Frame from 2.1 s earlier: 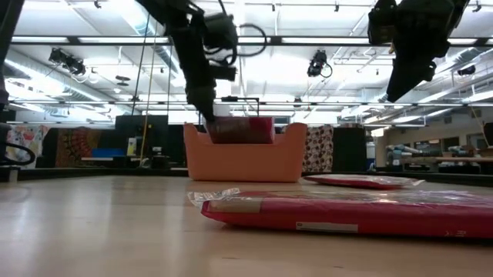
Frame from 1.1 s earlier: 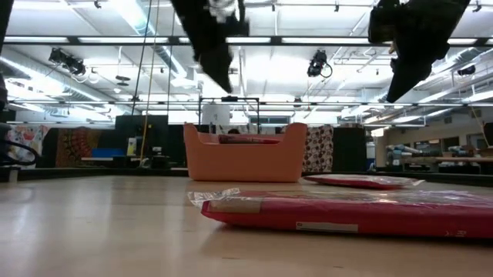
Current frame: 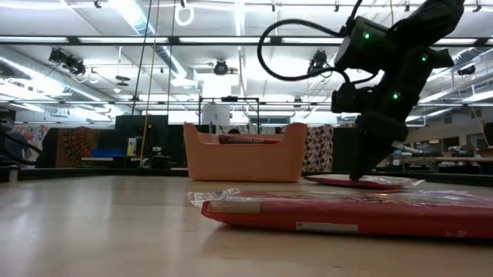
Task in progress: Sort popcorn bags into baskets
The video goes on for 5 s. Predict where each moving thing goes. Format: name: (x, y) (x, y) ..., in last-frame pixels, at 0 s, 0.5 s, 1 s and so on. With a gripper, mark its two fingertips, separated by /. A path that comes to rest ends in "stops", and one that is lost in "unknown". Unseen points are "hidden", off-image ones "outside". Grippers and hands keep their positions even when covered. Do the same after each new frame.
red popcorn bag: (360, 182) (357, 181) (353, 180) (355, 151) (322, 160) (299, 185) (299, 185) (299, 185) (300, 185) (299, 183) (296, 175)
robot's left gripper: outside outside outside outside outside (183, 5)/outside (207, 92)/(205, 87) (236, 152)/(229, 158) (244, 173)/(227, 186) (239, 186)/(233, 192) (222, 163)/(222, 163)
robot's right gripper: (352, 178)/(354, 174) (356, 192)/(356, 187) (367, 184)/(367, 184) (356, 125)/(356, 125) (303, 71)/(303, 71) (293, 71)/(292, 74) (352, 92)/(349, 98) (381, 33)/(379, 43) (389, 22)/(387, 33) stops

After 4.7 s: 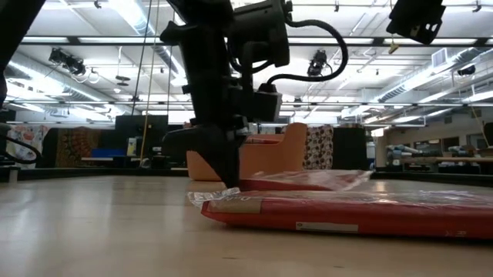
red popcorn bag: (299, 182) (294, 170) (290, 162) (292, 162) (292, 161) (293, 161) (287, 152) (279, 142) (268, 129) (262, 92) (258, 104)
robot's left gripper: (231, 189)/(230, 190) (227, 142)/(227, 142) (233, 139)/(233, 139) (235, 139)/(235, 139) (238, 138)/(238, 138) (242, 136)/(243, 136) (254, 128)/(247, 127) (240, 136)/(236, 138) (214, 137)/(213, 137) (227, 88)/(227, 88) (236, 104)/(236, 105)
robot's right gripper: (392, 21)/(390, 32) (386, 27)/(383, 37) (355, 61)/(348, 76) (348, 104)/(337, 113) (332, 151)/(326, 146) (324, 160)/(323, 158) (323, 152)/(322, 151) (304, 126)/(303, 126) (319, 86)/(316, 90) (348, 52)/(345, 59) (354, 25)/(357, 36)

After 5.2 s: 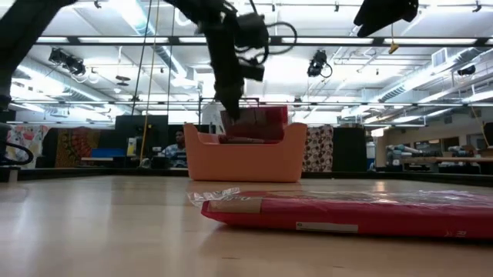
red popcorn bag: (254, 125) (253, 132) stops
red popcorn bag: (354, 213) (354, 213) (354, 213) (354, 213) (354, 213) (352, 213) (351, 213) (351, 213) (339, 195) (315, 185) (315, 185)
robot's left gripper: (238, 118)/(238, 119) (236, 109)/(238, 113) (278, 53)/(284, 23) (291, 54)/(301, 3) (272, 136)/(288, 104) (229, 192)/(248, 180) (242, 163)/(264, 145) (223, 100)/(238, 46) (225, 67)/outside (235, 88)/(256, 47) (253, 118)/(275, 97)
robot's right gripper: (356, 26)/(360, 37) (362, 27)/(366, 39) (373, 21)/(371, 37) outside/(411, 27) outside outside outside/(459, 40) (477, 171)/(418, 170) (343, 195)/(336, 185) (318, 116)/(315, 114) (365, 146)/(359, 142)

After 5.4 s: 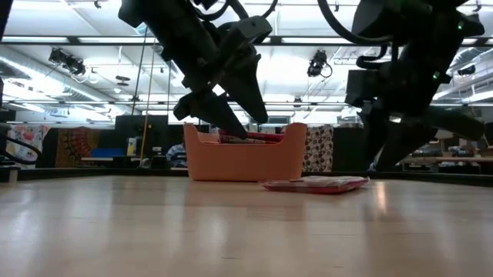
red popcorn bag: (315, 185) (313, 185) (312, 182) (313, 169) (316, 174) (317, 184) (317, 185) (317, 185) (319, 184) (318, 180) (309, 144)
robot's left gripper: (246, 136)/(267, 121) (248, 136)/(267, 122) (247, 136)/(267, 119) (266, 109)/(285, 91) (240, 42)/(252, 29) (219, 47)/(227, 42) (268, 109)/(269, 106) (276, 159)/(279, 163) (269, 181)/(268, 195) (264, 196)/(264, 197) (261, 138)/(261, 138)
robot's right gripper: (378, 171)/(365, 163) (364, 184)/(352, 175) (351, 182)/(350, 181) (350, 154)/(350, 154) (318, 85)/(318, 85) (318, 95)/(316, 96) (366, 83)/(361, 87) (441, 70)/(434, 75) (462, 57)/(453, 63) (463, 56)/(455, 62) (439, 56)/(432, 61)

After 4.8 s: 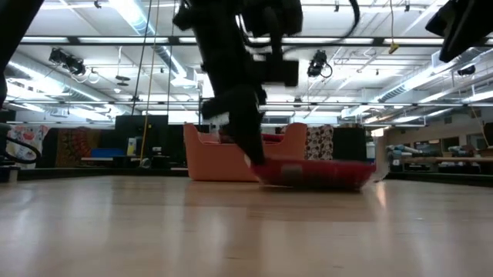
red popcorn bag: (314, 173) (302, 100) (274, 114) (256, 127) (255, 132) stops
robot's left gripper: (261, 167)/(261, 167) (260, 89)/(260, 89) (244, 81)/(245, 81) (232, 116)/(232, 117) (229, 70)/(233, 69) (208, 14)/(212, 8) outside outside outside outside outside
robot's right gripper: (452, 56)/(445, 62) (431, 56)/(426, 60) (426, 52)/(421, 57) (423, 45)/(419, 51) (402, 43)/(400, 47) (406, 47)/(406, 48) (403, 45)/(403, 45) (408, 17)/(407, 18) (411, 37)/(411, 38) (407, 57)/(407, 58) (400, 68)/(400, 69)

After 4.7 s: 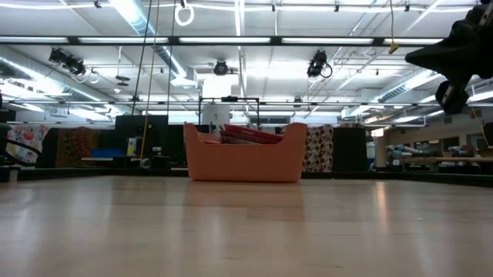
robot's left gripper: outside outside outside (136, 11)/outside (129, 48)/(124, 33) (130, 54)/(126, 47) (130, 63)/(125, 58) (130, 69)/(126, 64) (131, 58)/(126, 52) stops

